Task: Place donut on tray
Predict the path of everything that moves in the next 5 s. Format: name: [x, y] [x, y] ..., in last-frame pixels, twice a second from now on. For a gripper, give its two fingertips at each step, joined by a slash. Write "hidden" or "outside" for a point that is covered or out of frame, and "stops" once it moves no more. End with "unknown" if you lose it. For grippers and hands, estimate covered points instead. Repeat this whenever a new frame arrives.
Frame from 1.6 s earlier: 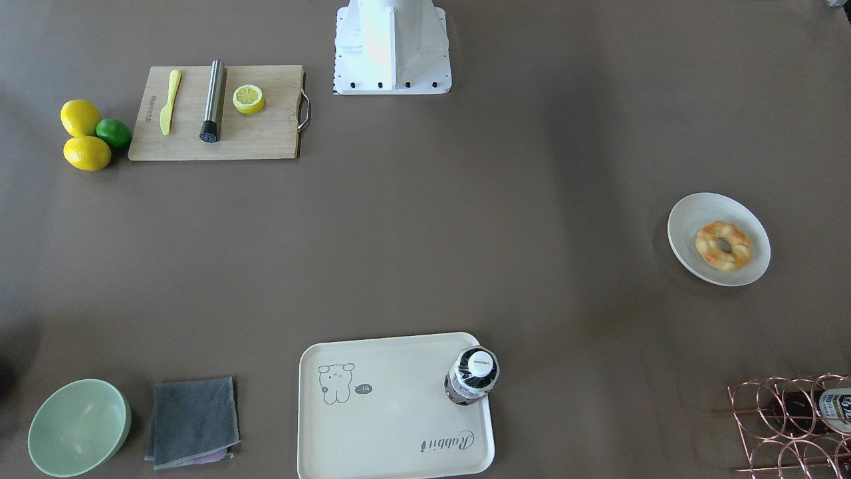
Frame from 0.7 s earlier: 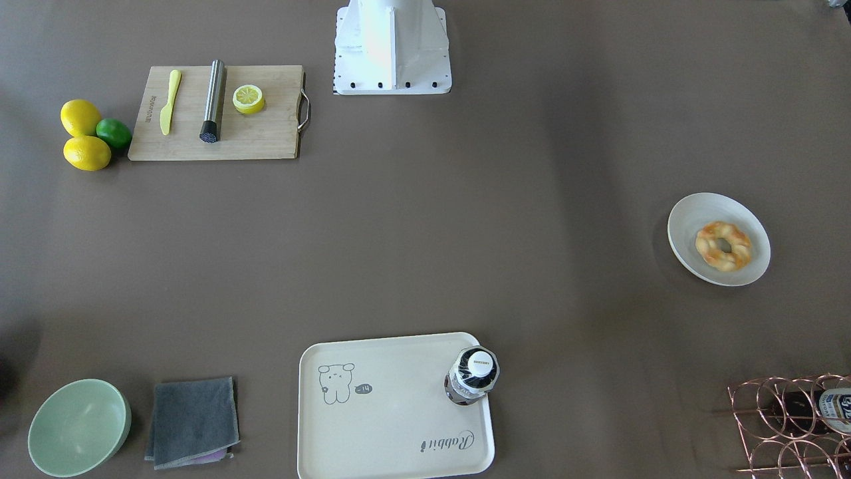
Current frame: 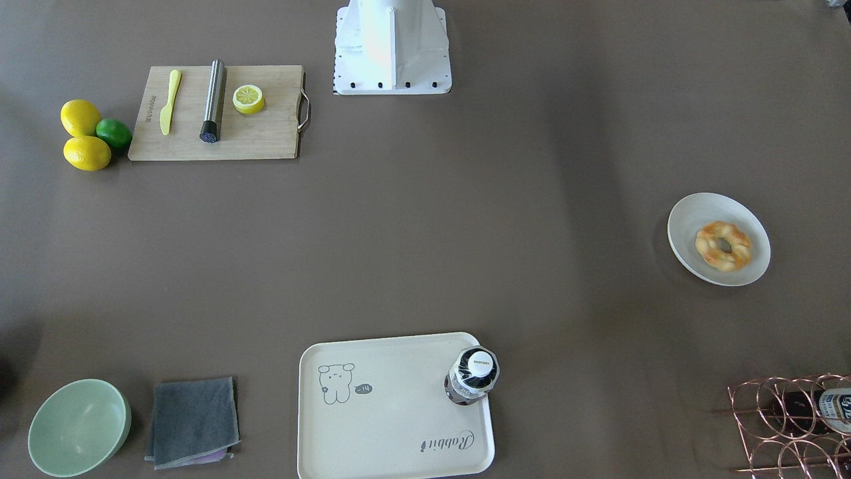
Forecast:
white plate: [719, 239] [719, 239] [719, 239] [719, 239] [719, 239] [719, 239] [719, 239] [719, 239] [719, 239] [721, 235] [656, 232]
golden twisted donut: [723, 246] [723, 246] [723, 246] [723, 246] [723, 246] [723, 246] [723, 246] [723, 246] [723, 246] [725, 241] [662, 239]
robot's left gripper: outside outside outside outside outside/[827, 150] [831, 196]/[786, 192] [811, 226]/[769, 221] [795, 233]/[757, 228] [783, 237]/[752, 233] [766, 237]/[761, 236] [749, 240]/[747, 240]

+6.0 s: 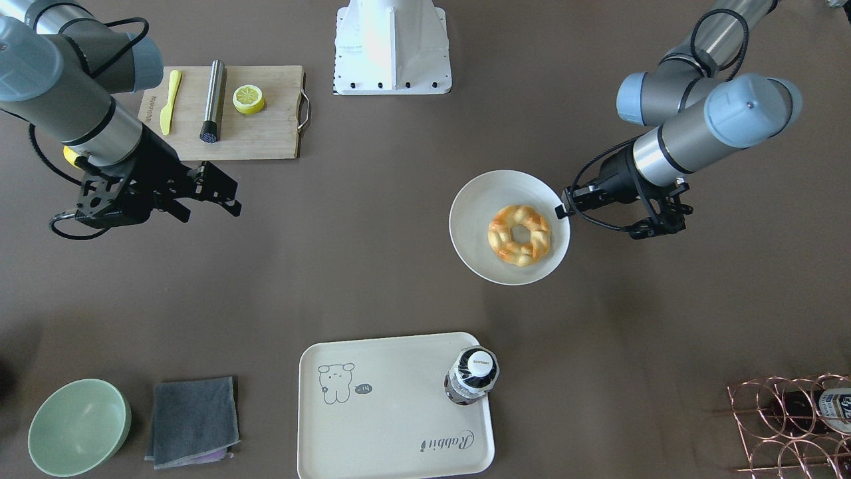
white plate: [509, 228] [457, 220] [428, 209] [418, 197] [407, 185] [407, 179] [408, 176] [400, 180] [370, 211] [353, 282] [359, 342]
golden twisted donut: [520, 236] [469, 228] [441, 217] [431, 205] [420, 193] [419, 188] [421, 188] [414, 196] [382, 230] [360, 302] [361, 365]
robot's left gripper: [560, 213]/[559, 213] [499, 203]/[497, 203] [478, 195]/[476, 195] [470, 188]/[468, 188] [461, 171]/[459, 171] [458, 164]/[457, 164] [455, 162]/[453, 162] [475, 168]/[449, 171] [498, 173]/[459, 179] [507, 172]/[468, 178] [516, 165]/[477, 171]
robot's right gripper: [237, 214]/[189, 220] [324, 184]/[278, 195] [358, 168]/[315, 181] [365, 168]/[326, 179] [367, 181]/[330, 189] [359, 186]/[352, 188] [359, 183]/[356, 184] [351, 183]/[349, 183] [316, 205]/[314, 205] [304, 270]/[302, 269] [329, 349]/[328, 348]

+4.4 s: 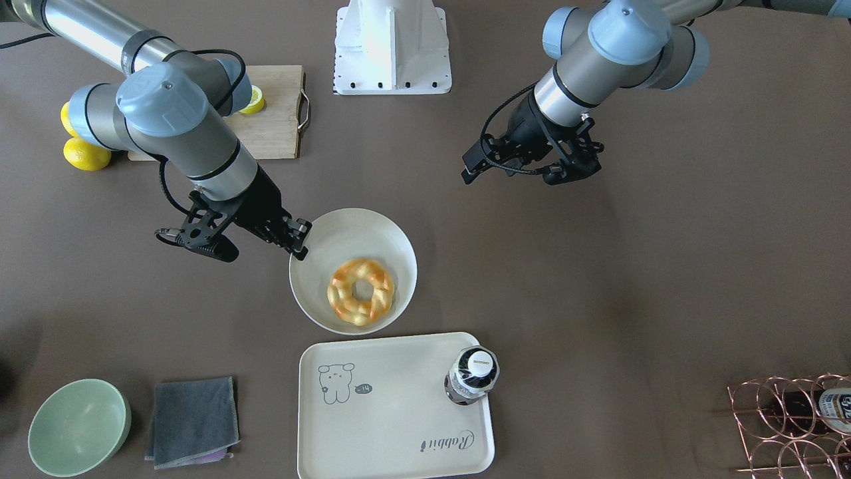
white plate: [352, 271] [358, 332] [365, 393] [369, 417] stops
golden twisted donut: [360, 291] [361, 354] [361, 417] [364, 442] stops
robot's left gripper: [506, 173]/[466, 179] [515, 165]/[476, 172] [519, 166]/[481, 172] [519, 166]/[481, 173] [523, 167]/[485, 175] [570, 175]/[526, 179] [719, 177]/[661, 173] [848, 164]/[785, 156] outside outside outside
robot's right gripper: [303, 254]/[301, 254] [325, 339]/[324, 337] [335, 376]/[334, 374] [341, 379]/[337, 372] [360, 369]/[327, 342] [255, 352]/[207, 335] [106, 286]/[50, 287] outside outside outside outside

